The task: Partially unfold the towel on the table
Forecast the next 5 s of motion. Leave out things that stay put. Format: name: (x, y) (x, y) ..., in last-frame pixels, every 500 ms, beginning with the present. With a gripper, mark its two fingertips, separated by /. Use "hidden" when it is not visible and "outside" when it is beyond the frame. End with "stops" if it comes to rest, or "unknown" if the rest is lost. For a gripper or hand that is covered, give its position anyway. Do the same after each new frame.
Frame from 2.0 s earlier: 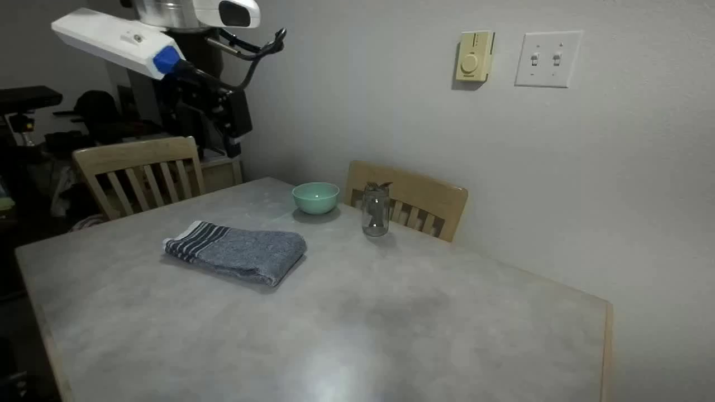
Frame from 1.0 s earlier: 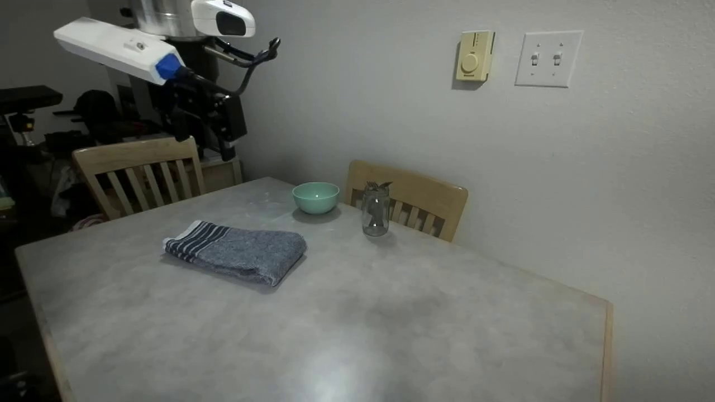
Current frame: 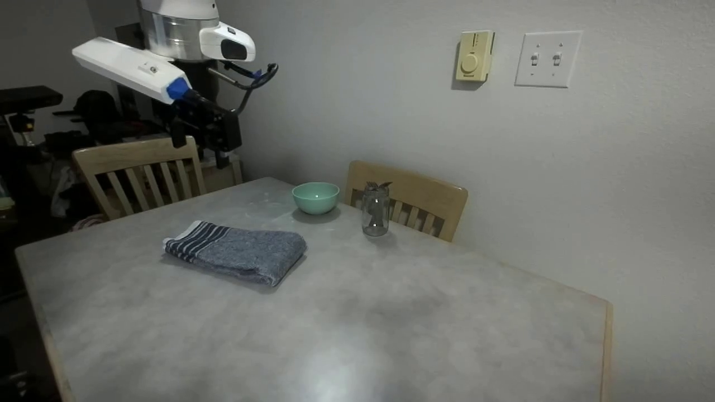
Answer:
gripper: (224, 164)/(183, 146) (217, 166)/(176, 155) (227, 176)/(188, 169) (229, 175)/(190, 168) (223, 176)/(184, 169) (218, 187)/(182, 179) (214, 189)/(182, 182) (207, 189)/(179, 184) (203, 202)/(175, 197) (204, 215)/(177, 209) (201, 224)/(174, 219)

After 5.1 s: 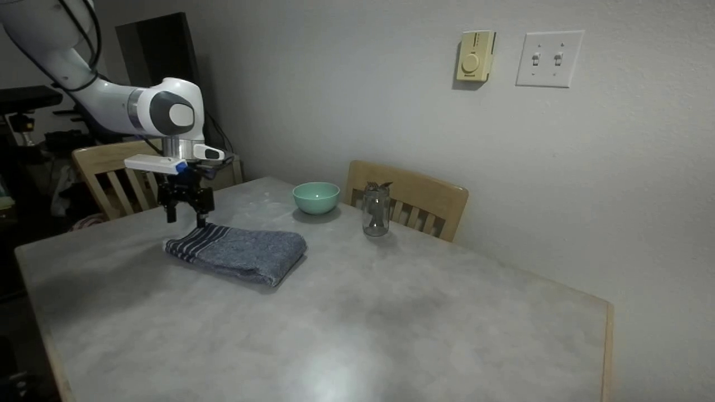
blue striped towel: (237, 252) (237, 252) (237, 252) (237, 252) (237, 252) (237, 252) (237, 251) (238, 250) (238, 242) (240, 235) (240, 231)
gripper: (202, 225)/(174, 220) (206, 228)/(175, 226) (209, 229)/(179, 228) (203, 232)/(183, 230) (195, 234)/(185, 232) (195, 235)/(185, 233) (194, 240)/(190, 239) (195, 233)/(194, 233) (201, 214)/(199, 214) (208, 194)/(207, 194) (211, 182)/(210, 182)

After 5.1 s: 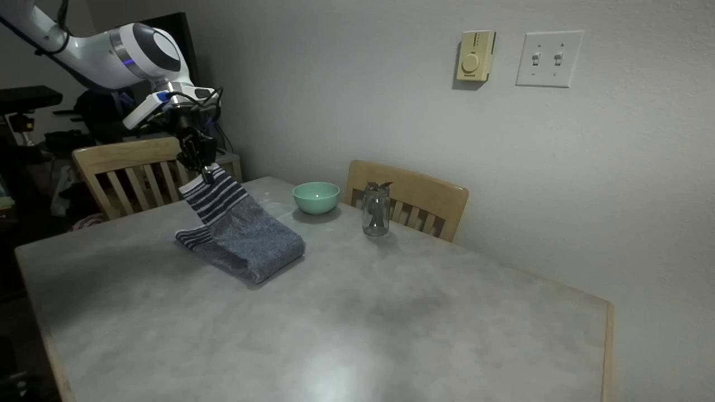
blue striped towel: (240, 230) (240, 230) (240, 230) (243, 228) (249, 223) (249, 220) (252, 223) (257, 231) (259, 239) (270, 243) (307, 270)
gripper: (211, 182)/(209, 183) (211, 182)/(210, 183) (211, 185)/(210, 186) (224, 179)/(224, 180) (233, 163)/(233, 165) (231, 163)/(232, 165) (238, 170)/(239, 172) (261, 186)/(262, 188) (264, 191)/(265, 193) (274, 192)/(275, 194) (377, 209)/(377, 210)

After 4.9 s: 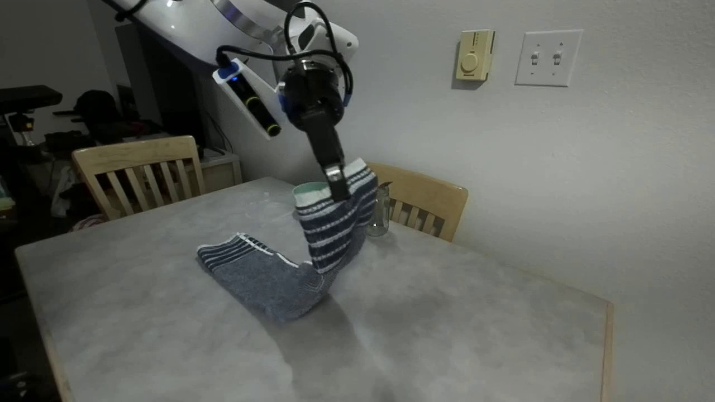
blue striped towel: (296, 252) (339, 317) (347, 331) stops
gripper: (348, 199)/(348, 201) (422, 249)/(414, 252) (436, 261)/(411, 264) (377, 236)/(388, 251) (286, 209)/(307, 223) (299, 199)/(328, 218) (308, 205)/(330, 221) (306, 216)/(315, 219) (296, 220)/(297, 207) (285, 217)/(281, 201) (267, 222)/(259, 209)

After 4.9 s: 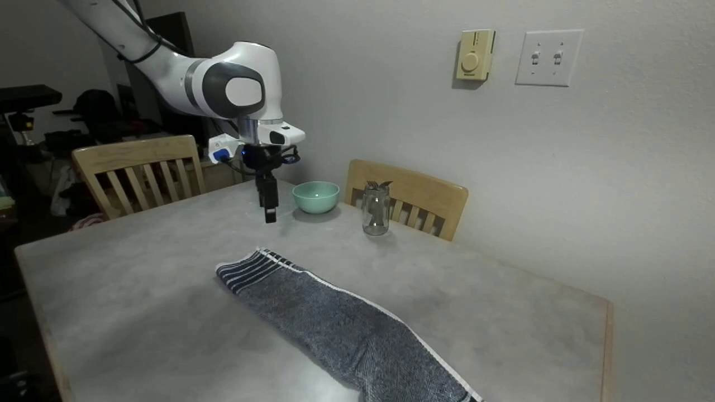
gripper: (272, 221)/(265, 206) (258, 239)/(240, 227) (257, 241)/(239, 230) (255, 257)/(236, 245) (255, 262)/(234, 251) (259, 261)/(237, 251) (267, 263)/(249, 257) (262, 260)/(250, 256) (262, 262)/(260, 261) (261, 258)/(260, 258) (240, 237)/(239, 237)

